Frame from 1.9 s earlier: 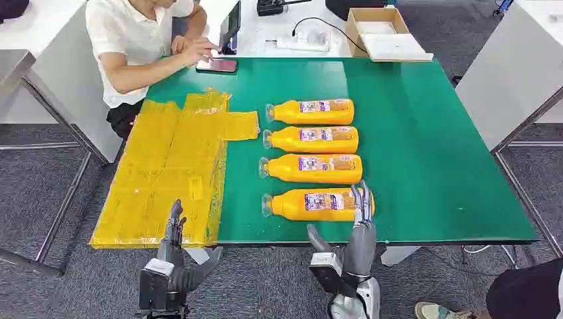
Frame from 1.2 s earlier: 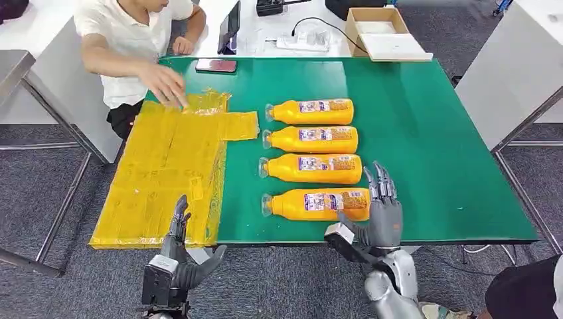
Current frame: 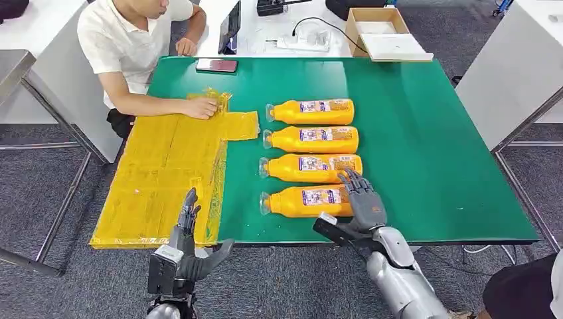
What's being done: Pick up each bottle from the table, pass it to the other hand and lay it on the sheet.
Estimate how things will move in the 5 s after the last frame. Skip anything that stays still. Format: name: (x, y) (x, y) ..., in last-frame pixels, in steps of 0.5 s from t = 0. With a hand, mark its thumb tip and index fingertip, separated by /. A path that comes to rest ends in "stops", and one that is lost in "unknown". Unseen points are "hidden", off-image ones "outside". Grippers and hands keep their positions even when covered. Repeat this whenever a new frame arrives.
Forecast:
orange detergent bottle: (315, 201) (311, 197) (306, 197) (294, 197) (272, 202) (236, 215) (199, 227) (190, 226) (185, 217) (170, 195) (178, 170)
left robot hand: (231, 241)/(193, 189) (231, 237)/(194, 187) (231, 237)/(194, 187) (217, 230)/(177, 189) (211, 228)/(171, 190) (217, 232)/(182, 189) (222, 236)/(193, 189) (214, 233)/(189, 194) (202, 225)/(175, 199) (194, 206)/(152, 187) (197, 183)/(187, 148)
right robot hand: (332, 222)/(340, 174) (329, 215)/(337, 171) (326, 213)/(331, 179) (319, 220)/(323, 184) (301, 230)/(304, 192) (269, 245)/(269, 203) (237, 259)/(233, 214) (228, 268)/(223, 215) (236, 275)/(232, 214) (288, 268)/(295, 206) (325, 233)/(347, 182)
human hand on the left: (212, 104)/(217, 108) (209, 62)/(218, 64) (208, 66)/(219, 70) stops
human hand on the right: (182, 44)/(179, 54) (180, 47)/(178, 56) (179, 49)/(176, 58) (179, 48)/(176, 57) (181, 47)/(181, 55) (187, 47)/(192, 53) (192, 47)/(204, 51) (195, 49)/(209, 53) stops

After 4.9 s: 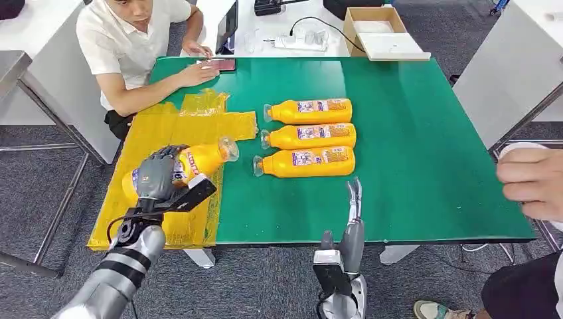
orange detergent bottle: (178, 168) (179, 175) (181, 181) (183, 185) (185, 185) (186, 184) (189, 152) (192, 121) (191, 98) stops
orange detergent bottle: (307, 162) (307, 162) (307, 162) (308, 163) (314, 171) (322, 182) (321, 180) (317, 180) (300, 189) (303, 195) (306, 201)
left robot hand: (195, 182)/(186, 146) (204, 186)/(192, 152) (211, 181)/(188, 144) (215, 165)/(168, 114) (214, 174)/(154, 120) (211, 189)/(140, 136) (215, 193)/(144, 136) (218, 196)/(148, 136) (218, 198)/(147, 137) (217, 200)/(145, 140) (217, 201)/(144, 142)
right robot hand: (327, 233)/(349, 182) (317, 232)/(337, 181) (305, 234)/(324, 181) (291, 239)/(309, 181) (313, 228)/(328, 174) (344, 211)/(355, 167) (343, 211)/(355, 167) (337, 213)/(346, 169) (317, 219)/(313, 178) (311, 223)/(305, 182) (306, 228)/(297, 185)
human hand on the left: (208, 65)/(219, 70) (209, 65)/(220, 70) (217, 76)/(228, 83) (236, 104)/(245, 114) (248, 133)/(255, 149) (259, 163)/(262, 186) (230, 138)/(234, 156) (211, 112)/(214, 125) (225, 88)/(226, 102) stops
human hand on the right: (196, 51)/(210, 56) (196, 51)/(210, 54) (193, 49)/(207, 50) (188, 45)/(199, 44) (188, 46)/(200, 44) (191, 48)/(204, 46) (191, 43)/(202, 41) (191, 41)/(200, 39) (189, 46)/(200, 44) (190, 44)/(200, 41) (190, 42)/(201, 38)
second person's hand: (505, 156)/(498, 172) (539, 153)/(530, 169) (560, 152)/(550, 167) outside outside outside outside outside outside outside outside

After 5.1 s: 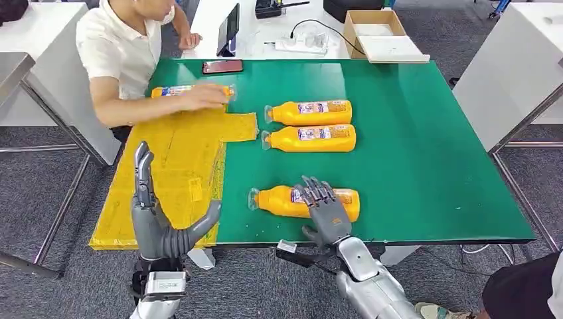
orange detergent bottle: (306, 203) (306, 205) (307, 200) (303, 195) (300, 191) (282, 192) (245, 204) (229, 204) (224, 204) (216, 202) (190, 178)
orange detergent bottle: (311, 137) (311, 137) (311, 137) (311, 138) (312, 139) (317, 152) (328, 185) (331, 196) stops
left robot hand: (216, 202)/(143, 143) (214, 206)/(139, 146) (212, 203)/(135, 144) (212, 202)/(151, 153) (212, 202)/(166, 163) (221, 208)/(188, 169) (245, 224)/(219, 169) (242, 216)/(228, 171) (241, 210)/(226, 177) (233, 203)/(211, 177) (203, 190)/(185, 154)
right robot hand: (304, 229)/(296, 186) (311, 226)/(307, 182) (312, 220)/(311, 187) (311, 218)/(314, 183) (309, 216)/(317, 180) (293, 220)/(303, 181) (256, 233)/(264, 189) (242, 235)/(248, 190) (235, 237)/(237, 186) (228, 253)/(242, 193) (266, 255)/(296, 187)
human hand on the left: (223, 89)/(230, 99) (188, 57)/(193, 63) (208, 64)/(219, 65) (225, 80)/(235, 85) (242, 95)/(251, 105) (259, 122)/(269, 133) (277, 166)/(290, 176) (286, 138)/(297, 148) (220, 64)/(228, 71) (218, 55)/(228, 60) (227, 60)/(238, 65)
human hand on the right: (190, 41)/(201, 38) (179, 4)/(172, 1) (182, 11)/(178, 3) (182, 10)/(178, 2) (183, 9)/(178, 2) (183, 8)/(179, 2) outside outside (184, 5)/(179, 1) (186, 5)/(181, 1) (188, 5)/(183, 1)

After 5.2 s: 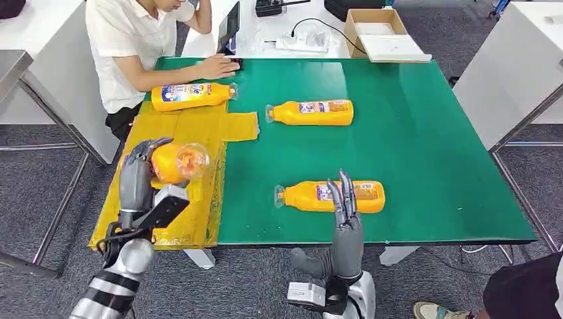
orange detergent bottle: (174, 164) (179, 174) (185, 183) (192, 189) (192, 190) (192, 190) (190, 185) (184, 158) (186, 116) stops
left robot hand: (186, 183)/(172, 139) (199, 188)/(191, 155) (213, 196)/(211, 162) (228, 203)/(229, 154) (230, 184)/(222, 131) (213, 162)/(179, 128) (201, 186)/(160, 145) (211, 198)/(166, 146) (227, 196)/(184, 140) (233, 195)/(194, 140) (237, 197)/(200, 141)
right robot hand: (294, 252)/(330, 181) (299, 247)/(327, 175) (298, 244)/(320, 173) (290, 246)/(308, 177) (284, 250)/(305, 181) (281, 246)/(317, 183) (316, 229)/(338, 184) (346, 226)/(362, 179) (344, 223)/(356, 177) (339, 219)/(349, 174) (335, 223)/(334, 180)
human hand on the left: (228, 60)/(239, 65) (225, 59)/(235, 63) (225, 58)/(235, 61) (228, 57)/(239, 62) (225, 65)/(236, 72) (238, 87)/(245, 99) (265, 114)/(274, 126) (197, 141)/(205, 152) (188, 100)/(195, 110) (211, 55)/(220, 62) (219, 61)/(230, 64)
human hand on the right: (189, 5)/(184, 1) (189, 5)/(183, 1) (190, 6)/(184, 1) (192, 6)/(187, 1) (190, 5)/(187, 2) (185, 14)/(191, 14) (180, 45)/(190, 50) (180, 44)/(189, 49) (170, 41)/(173, 49) (175, 51)/(181, 60) (177, 51)/(186, 60)
second person's hand: outside outside (517, 184)/(513, 201) outside outside outside outside (560, 106)/(540, 92) (548, 111)/(527, 97) (559, 100)/(540, 84) (534, 122)/(517, 108)

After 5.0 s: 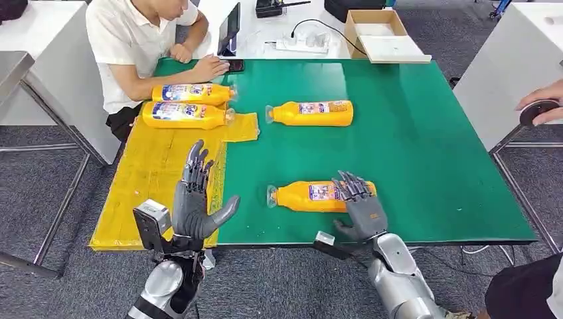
orange detergent bottle: (323, 196) (323, 196) (323, 195) (324, 191) (324, 189) (325, 179) (353, 165) (301, 179) (253, 190) (251, 187) (256, 188)
left robot hand: (237, 197)/(200, 141) (237, 197)/(200, 141) (239, 197)/(205, 142) (245, 196)/(217, 141) (244, 192)/(215, 141) (222, 193)/(182, 148) (219, 205)/(184, 161) (236, 218)/(207, 174) (245, 222)/(212, 174) (245, 222)/(209, 167) (250, 227)/(218, 169)
right robot hand: (335, 223)/(334, 180) (338, 222)/(340, 178) (342, 216)/(355, 172) (344, 209)/(357, 173) (347, 209)/(358, 173) (352, 208)/(361, 173) (358, 197)/(383, 167) (307, 208)/(334, 168) (263, 223)/(285, 178) (251, 228)/(275, 187) (258, 228)/(280, 185)
second person's hand: (534, 122)/(517, 108) (525, 125)/(512, 110) (514, 130)/(502, 115) (511, 135)/(497, 122) (523, 128)/(505, 119) outside outside outside outside outside outside

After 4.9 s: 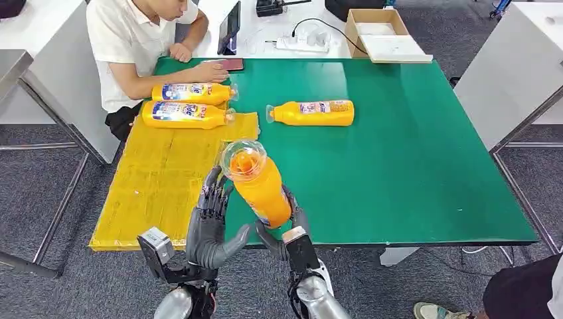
orange detergent bottle: (259, 186) (244, 195) (237, 203) (231, 205) (225, 204) (217, 200) (205, 192) (192, 184) stops
left robot hand: (248, 226)/(217, 167) (259, 230)/(220, 174) (254, 231)/(219, 169) (249, 228)/(216, 172) (245, 223)/(210, 178) (236, 215)/(206, 179) (222, 204)/(203, 172) (207, 194)/(201, 164) (207, 193)/(202, 159) (217, 197)/(205, 153) (223, 197)/(204, 139)
right robot hand: (259, 226)/(282, 185) (258, 237)/(268, 187) (253, 243)/(259, 194) (251, 248)/(253, 198) (250, 253)/(250, 201) (259, 252)/(260, 199) (285, 243)/(289, 190) (311, 234)/(319, 181) (319, 231)/(328, 180) (316, 232)/(325, 184) (317, 234)/(327, 187)
human hand on the left: (219, 65)/(230, 72) (219, 65)/(230, 72) (213, 53)/(223, 60) (229, 65)/(239, 68) (258, 92)/(270, 90) (275, 108)/(289, 103) stops

